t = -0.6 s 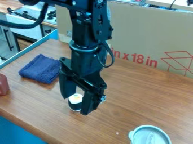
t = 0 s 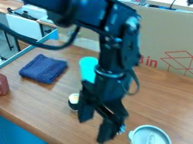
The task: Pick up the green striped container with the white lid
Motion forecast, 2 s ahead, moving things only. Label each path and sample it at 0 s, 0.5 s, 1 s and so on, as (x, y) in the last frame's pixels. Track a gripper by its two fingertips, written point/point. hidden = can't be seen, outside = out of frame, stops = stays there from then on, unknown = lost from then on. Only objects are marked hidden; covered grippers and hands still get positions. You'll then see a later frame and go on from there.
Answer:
green striped container with white lid: (150, 143) (150, 143) hidden (165, 132) (163, 111)
black robot gripper: (82, 121)/(101, 142) outside outside (139, 138)/(166, 141) (139, 120)/(163, 132)

